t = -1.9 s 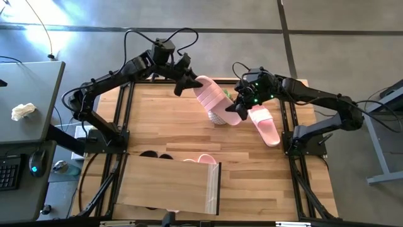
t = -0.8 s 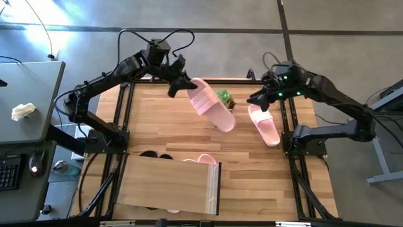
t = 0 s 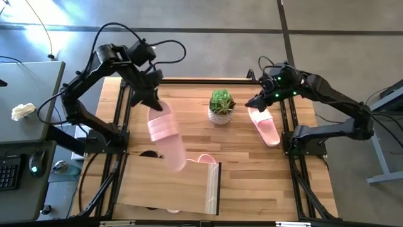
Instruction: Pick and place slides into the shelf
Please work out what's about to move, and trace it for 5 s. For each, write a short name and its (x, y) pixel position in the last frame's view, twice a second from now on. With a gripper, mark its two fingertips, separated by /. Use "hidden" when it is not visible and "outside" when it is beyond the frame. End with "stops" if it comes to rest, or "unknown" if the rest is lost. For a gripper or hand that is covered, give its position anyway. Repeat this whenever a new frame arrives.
pink slide sandal: (166, 136) (154, 166) (153, 172) (152, 177) stops
robot's left gripper: (163, 110)/(163, 111) (159, 140)/(159, 140) (159, 154)/(159, 154) (159, 157)/(159, 157) (159, 156)/(159, 157) (159, 155)/(159, 156) (159, 153)/(159, 155) (157, 156)/(157, 158) (158, 154)/(158, 156) (157, 153)/(158, 159) (158, 145)/(160, 155)
robot's right gripper: (245, 105)/(248, 102) (252, 120)/(253, 117) (255, 123)/(256, 119) (255, 123)/(256, 119) (255, 123)/(256, 118) (255, 122)/(256, 118) (255, 122)/(256, 117) (254, 120)/(255, 116) (254, 119)/(255, 114) stops

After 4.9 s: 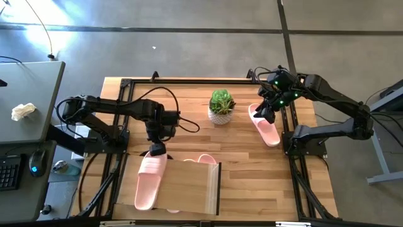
robot's left gripper: (158, 146)/(160, 155) (161, 147)/(163, 155) (167, 141)/(169, 147) (170, 134)/(173, 141) (171, 133)/(174, 136) (174, 135)/(175, 136) (169, 144)/(169, 144) (167, 149)/(167, 149) (165, 150)/(165, 150) (171, 141)/(171, 141) (192, 132)/(192, 132)
robot's right gripper: (254, 117)/(256, 112) (254, 117)/(256, 112) (254, 117)/(256, 112) (252, 114)/(254, 109) (252, 112)/(255, 107) (252, 110)/(255, 106) (252, 111)/(255, 106) (252, 111)/(255, 106) (252, 111)/(255, 106) (262, 115)/(264, 109) (264, 116)/(268, 110)

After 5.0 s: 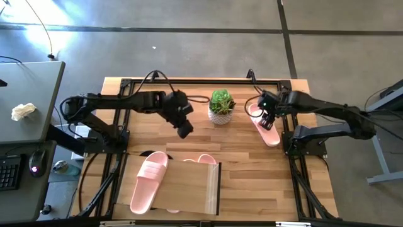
pink slide sandal: (264, 125) (264, 125) (264, 125) (264, 125) (264, 125) (263, 125) (258, 127) (251, 126) (244, 126) (235, 115) (231, 112)
robot's left gripper: (192, 132)/(192, 132) (196, 128)/(196, 129) (196, 123)/(197, 127) (196, 123)/(197, 127) (195, 123)/(197, 127) (195, 123)/(197, 127) (200, 125)/(200, 128) (205, 113)/(202, 117) (202, 99)/(202, 99) (195, 104)/(196, 101) (198, 102)/(200, 99)
robot's right gripper: (264, 116)/(268, 110) (263, 119)/(267, 113) (261, 123)/(264, 117) (261, 124)/(263, 117) (261, 123)/(262, 117) (262, 119)/(262, 118) (263, 119)/(263, 119) (252, 118)/(252, 118) (242, 117)/(242, 117) (232, 106)/(232, 106) (224, 105)/(224, 105)

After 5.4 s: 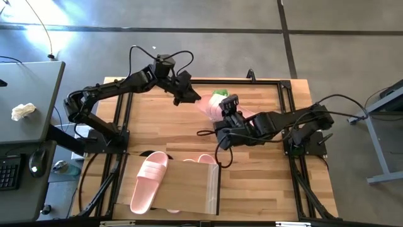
pink slide sandal: (149, 182) (149, 182) (149, 182) (149, 182) (149, 182) (149, 182) (148, 184) (146, 189) stops
pink slide sandal: (228, 110) (228, 107) (218, 120) (207, 135) (197, 149) (188, 158) (179, 159) (172, 169) stops
robot's left gripper: (200, 102)/(201, 99) (201, 103)/(202, 102) (202, 102)/(202, 101) (196, 109)/(196, 109) (186, 121)/(185, 121) (183, 130)/(182, 130) (169, 137)/(168, 137) (167, 146)/(166, 147) (170, 143)/(168, 145) (173, 133)/(171, 140) (164, 119)/(163, 126)
robot's right gripper: (221, 104)/(221, 104) (220, 101)/(220, 101) (219, 111)/(219, 109) (236, 110)/(239, 101) (251, 106)/(255, 97) (244, 106)/(247, 97) (236, 103)/(239, 94) (225, 120)/(226, 111) (216, 135)/(216, 127) (209, 138)/(208, 130) (208, 137)/(207, 129)

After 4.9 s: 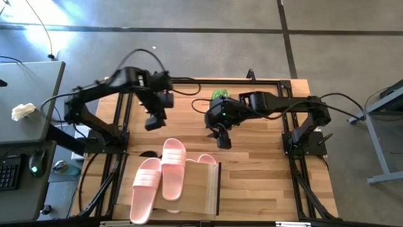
robot's left gripper: (166, 121)/(166, 127) (150, 137)/(150, 144) (139, 178)/(139, 186) (144, 186)/(143, 194) (145, 181)/(145, 189) (145, 178)/(146, 186) (147, 176)/(148, 184) (148, 175)/(149, 183) (149, 175)/(150, 183) (151, 173)/(151, 181) (153, 170)/(154, 178)
robot's right gripper: (208, 137)/(207, 129) (210, 137)/(208, 129) (211, 135)/(210, 127) (210, 124)/(211, 115) (211, 122)/(211, 114) (210, 122)/(211, 114) (207, 125)/(207, 117) (186, 140)/(187, 138) (180, 137)/(180, 137) (181, 146)/(181, 146) (182, 153)/(182, 153)

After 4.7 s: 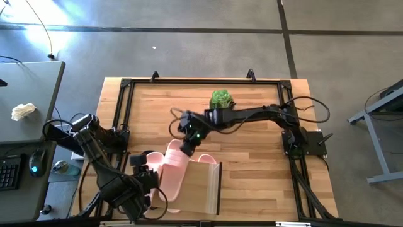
pink slide sandal: (148, 183) (148, 183) (148, 183) (147, 182) (149, 184) (156, 194) (159, 199) stops
pink slide sandal: (174, 170) (174, 171) (174, 171) (174, 175) (175, 180) (182, 183) stops
robot's left gripper: (152, 171)/(153, 179) (153, 171)/(154, 178) (153, 171)/(154, 178) (156, 167)/(157, 174) (156, 167)/(157, 174) (158, 175)/(158, 183) (162, 151)/(162, 161) (166, 139)/(167, 149) (171, 125)/(173, 134) stops
robot's right gripper: (182, 151)/(182, 151) (182, 153)/(182, 153) (187, 133)/(187, 133) (186, 148)/(186, 148) (185, 151)/(185, 151) (197, 137)/(197, 137) (201, 131)/(201, 131) stops

